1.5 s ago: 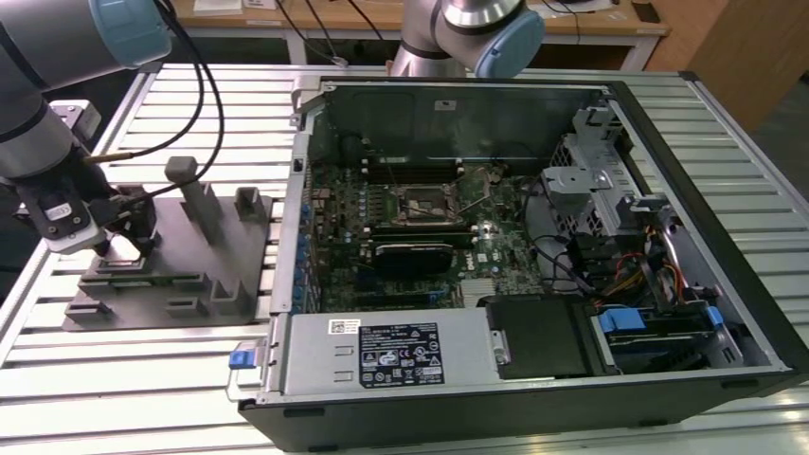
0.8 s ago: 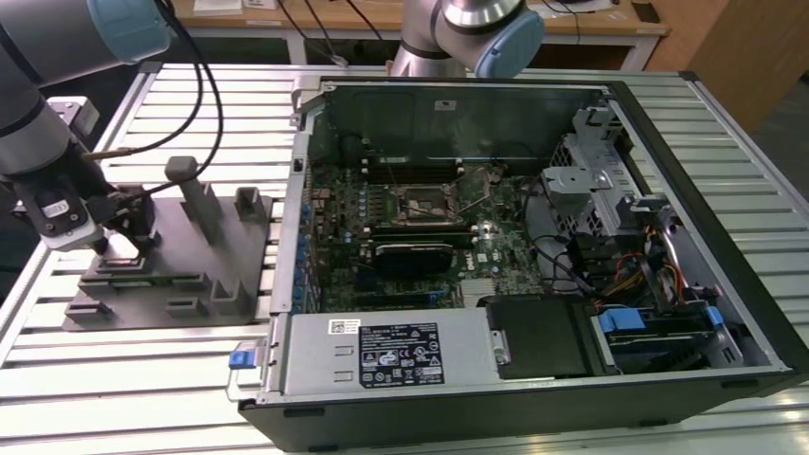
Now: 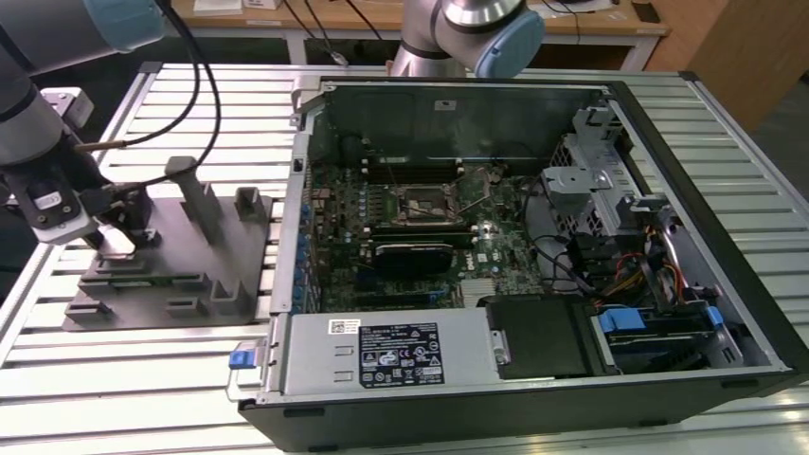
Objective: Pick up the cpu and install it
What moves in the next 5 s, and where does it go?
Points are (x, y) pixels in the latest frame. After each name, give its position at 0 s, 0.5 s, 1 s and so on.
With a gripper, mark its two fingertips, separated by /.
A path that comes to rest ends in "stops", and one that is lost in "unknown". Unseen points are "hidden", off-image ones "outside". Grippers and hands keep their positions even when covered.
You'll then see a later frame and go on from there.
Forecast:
silver cpu chip: (116, 243) (112, 238) (108, 232) (103, 227) (98, 219) (93, 212) (88, 207) (83, 202) (78, 198) (74, 193) (69, 187)
gripper: (142, 242)/(106, 244) (138, 238)/(102, 239) (134, 232)/(97, 234) (130, 226)/(92, 228) (125, 220)/(87, 221) (121, 214)/(82, 215) (116, 207)/(76, 209) (112, 202)/(71, 203) (108, 196)/(67, 198) (105, 192)/(63, 194) (100, 186)/(58, 187)

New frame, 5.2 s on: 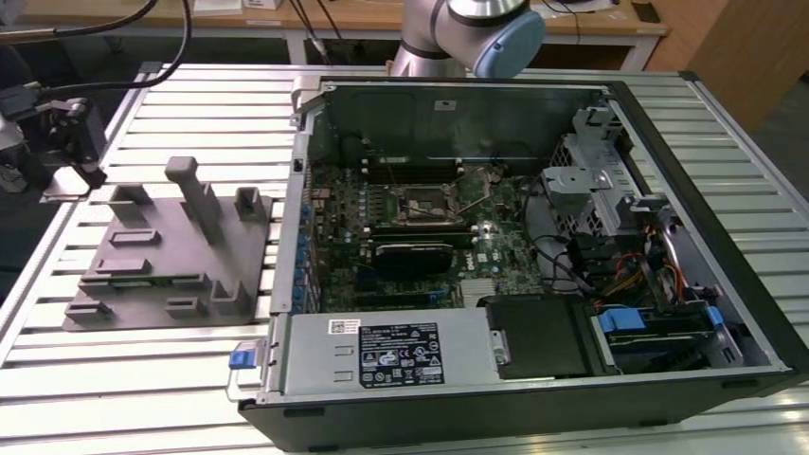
silver cpu chip: (67, 185) (61, 177) (55, 169) (46, 158) (37, 147) (30, 138) (26, 131) (35, 131) (43, 131) (52, 131) (67, 131)
gripper: (98, 183)/(56, 185) (94, 177)/(51, 178) (88, 169)/(44, 170) (81, 159)/(36, 161) (73, 147)/(26, 149) (64, 135)/(16, 136) (62, 132)/(14, 134) (64, 131)/(16, 133) (75, 131)/(27, 133) (87, 131)/(39, 133) (102, 131)/(55, 133)

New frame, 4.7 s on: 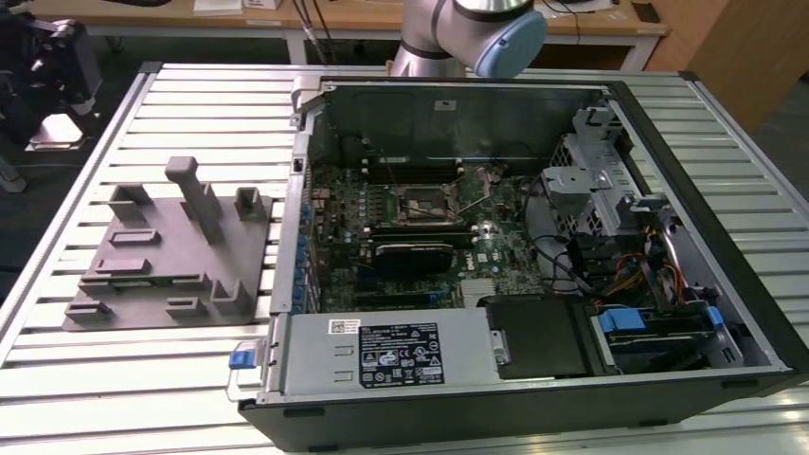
silver cpu chip: (56, 131) (74, 131) (92, 131) (110, 130) (130, 130) (150, 130) (170, 130) (191, 130) (211, 130) (237, 130) (266, 130)
gripper: (93, 131)/(45, 133) (109, 131)/(61, 133) (126, 131)/(78, 133) (143, 131)/(96, 133) (162, 131)/(115, 133) (181, 131)/(134, 133) (200, 131)/(154, 133) (220, 131)/(174, 133) (240, 131)/(194, 133) (258, 131)/(212, 133) (293, 131)/(248, 132)

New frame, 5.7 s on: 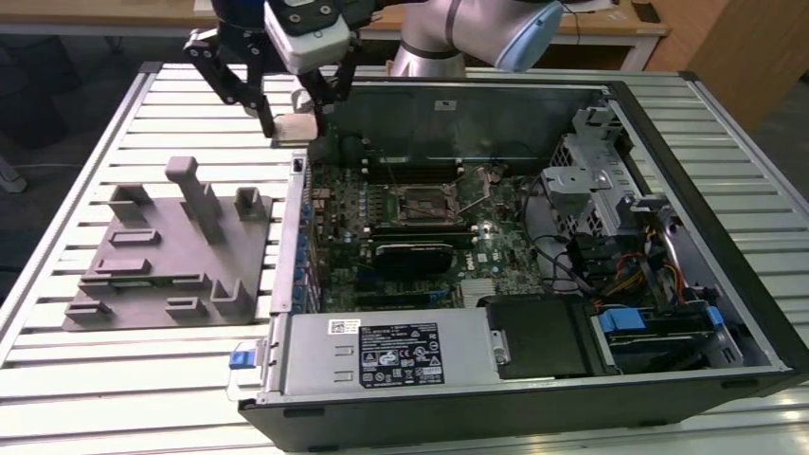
silver cpu chip: (295, 129) (310, 129) (326, 129) (342, 129) (357, 129) (371, 129) (383, 130) (392, 136) (400, 143) (405, 150) (410, 157)
gripper: (318, 131)/(273, 132) (335, 131)/(290, 132) (351, 131)/(307, 132) (368, 131)/(323, 132) (382, 131)/(338, 132) (395, 131)/(351, 132) (406, 133)/(362, 134) (415, 139)/(372, 140) (421, 146)/(380, 147) (425, 152)/(384, 153) (430, 158)/(389, 159)

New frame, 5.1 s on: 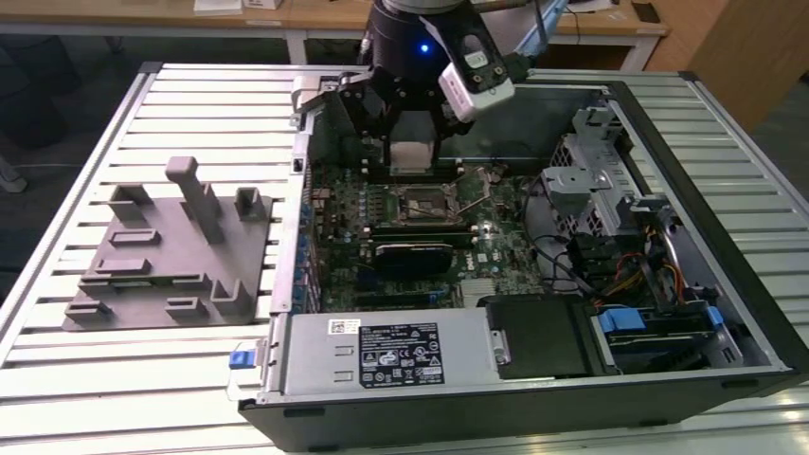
silver cpu chip: (411, 158) (415, 163) (418, 168) (420, 172) (421, 175) (423, 176) (426, 176) stops
gripper: (431, 159)/(390, 160) (434, 165)/(394, 166) (436, 170)/(398, 171) (438, 174)/(400, 175) (439, 177)/(402, 178) (441, 178)/(404, 179) (442, 178)/(406, 179) (445, 177)/(409, 178) stops

